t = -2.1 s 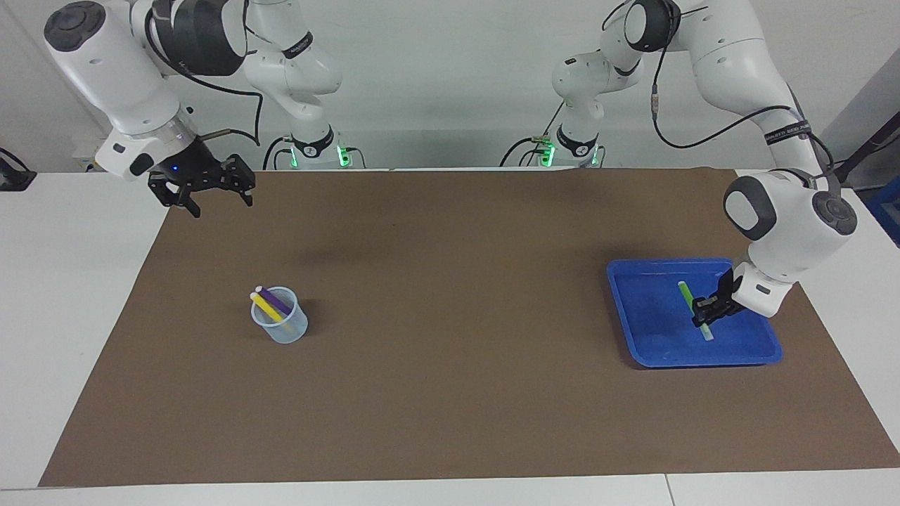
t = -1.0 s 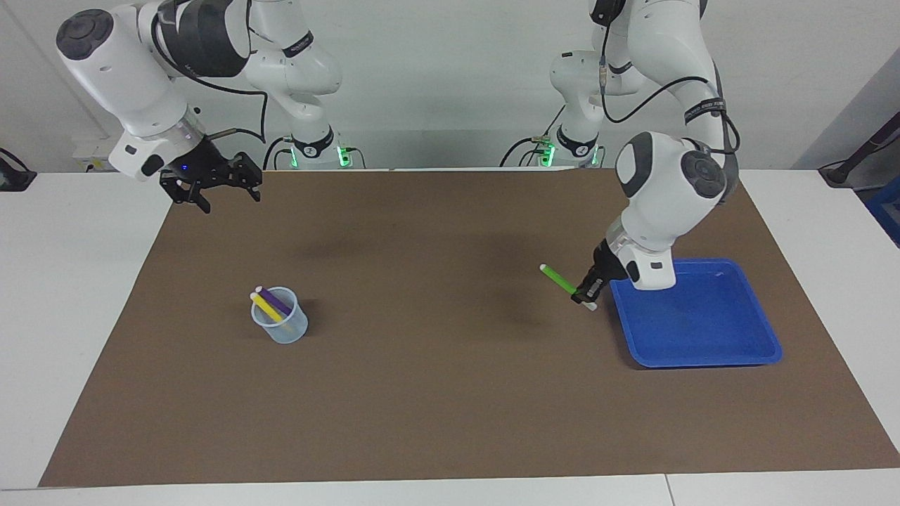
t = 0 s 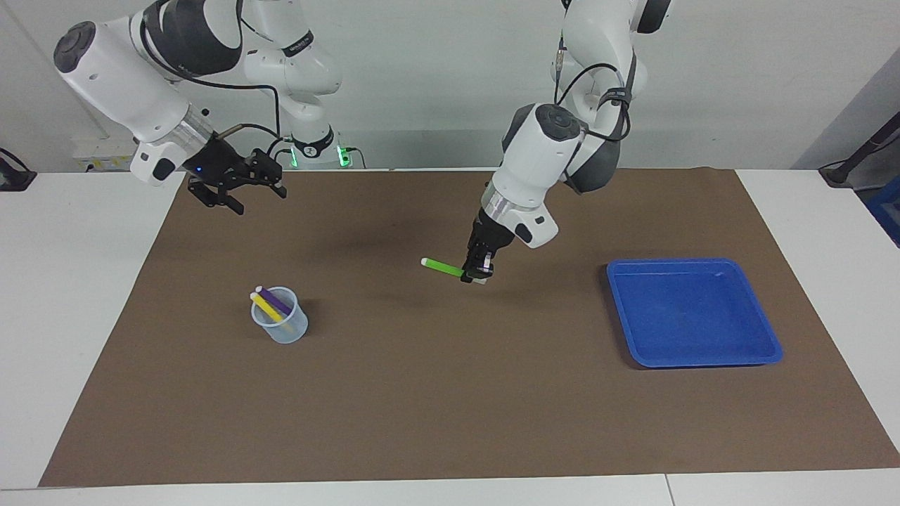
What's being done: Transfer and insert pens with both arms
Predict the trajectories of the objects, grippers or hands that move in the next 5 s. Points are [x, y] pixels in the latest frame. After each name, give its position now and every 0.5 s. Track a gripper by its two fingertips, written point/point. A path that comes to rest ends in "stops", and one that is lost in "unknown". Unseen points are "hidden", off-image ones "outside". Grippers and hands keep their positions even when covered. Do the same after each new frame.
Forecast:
green pen: [454, 271] [409, 256] [375, 239] [372, 242] [371, 245] stops
robot's left gripper: [456, 277]/[455, 271] [419, 263]/[418, 257] [388, 248]/[387, 243] [383, 252]/[382, 246] [383, 254]/[382, 249] [382, 254]/[381, 248] [378, 252]/[377, 246] stops
robot's right gripper: [254, 212]/[292, 196] [304, 222]/[336, 199] [328, 243]/[361, 222] [337, 246]/[359, 232] [342, 244]/[359, 233] [344, 248]/[361, 237] [347, 250]/[360, 242] stops

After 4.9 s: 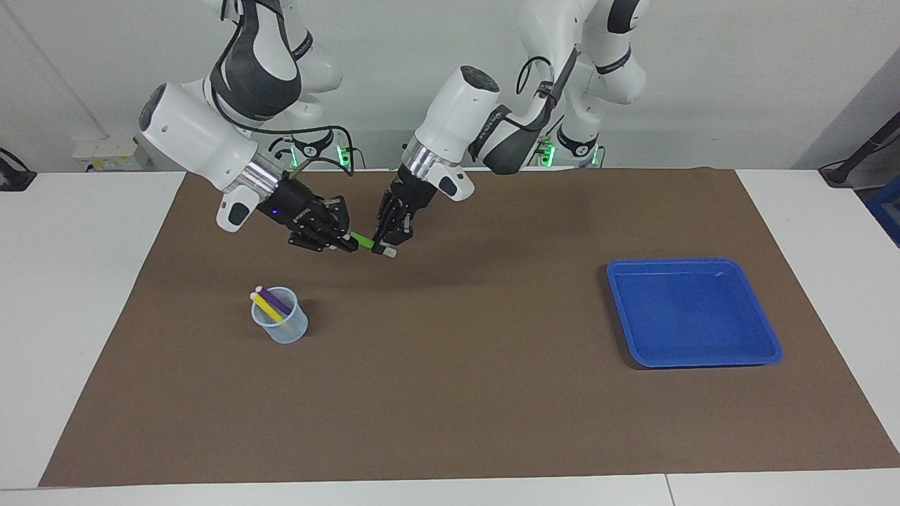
green pen: [364, 242] [366, 243] [366, 243] [366, 243] [365, 243] [344, 249] [314, 258] [280, 265] [282, 290] [280, 297] [281, 302]
robot's left gripper: [375, 253]/[374, 247] [377, 254]/[375, 248] [378, 254]/[376, 249] [378, 255]/[376, 250] [379, 257]/[377, 249] [401, 272]/[393, 254] [476, 298]/[466, 278] [540, 313]/[527, 287] [597, 314]/[579, 277] [623, 292]/[616, 258] [644, 264]/[657, 236]
robot's right gripper: [352, 249]/[356, 247] [345, 244]/[358, 235] [346, 244]/[358, 235] [350, 242]/[357, 237] [347, 243]/[354, 238] [328, 248]/[336, 244] [303, 253]/[312, 249] [267, 258]/[277, 255] [266, 279]/[276, 276] [264, 285]/[273, 283] [259, 288]/[273, 285]

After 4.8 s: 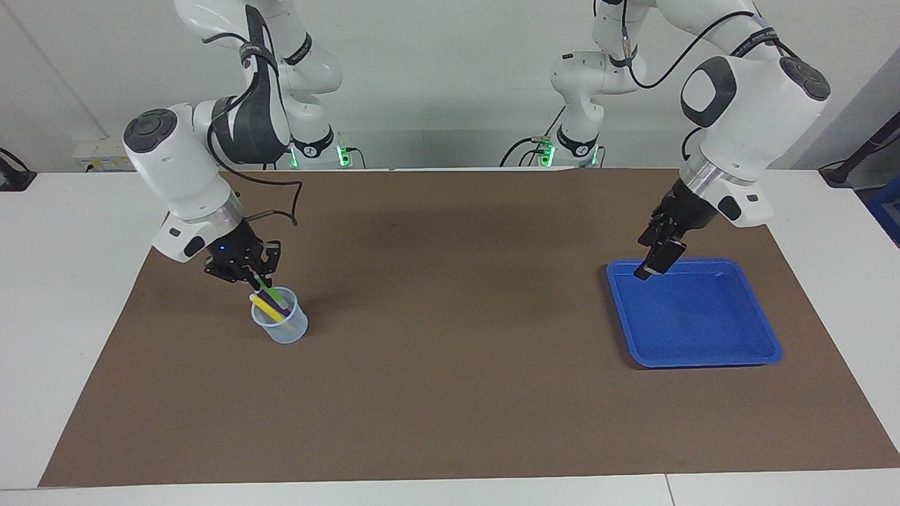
robot's left gripper: [640, 276]/[642, 245] [645, 253]/[667, 228] [647, 229]/[682, 213] [644, 204]/[685, 193] [639, 202]/[681, 192] [639, 203]/[681, 194] [634, 196]/[678, 189] stops
robot's right gripper: [259, 286]/[268, 284] [252, 289]/[282, 283] [232, 270]/[278, 262] [200, 212]/[251, 206] stops

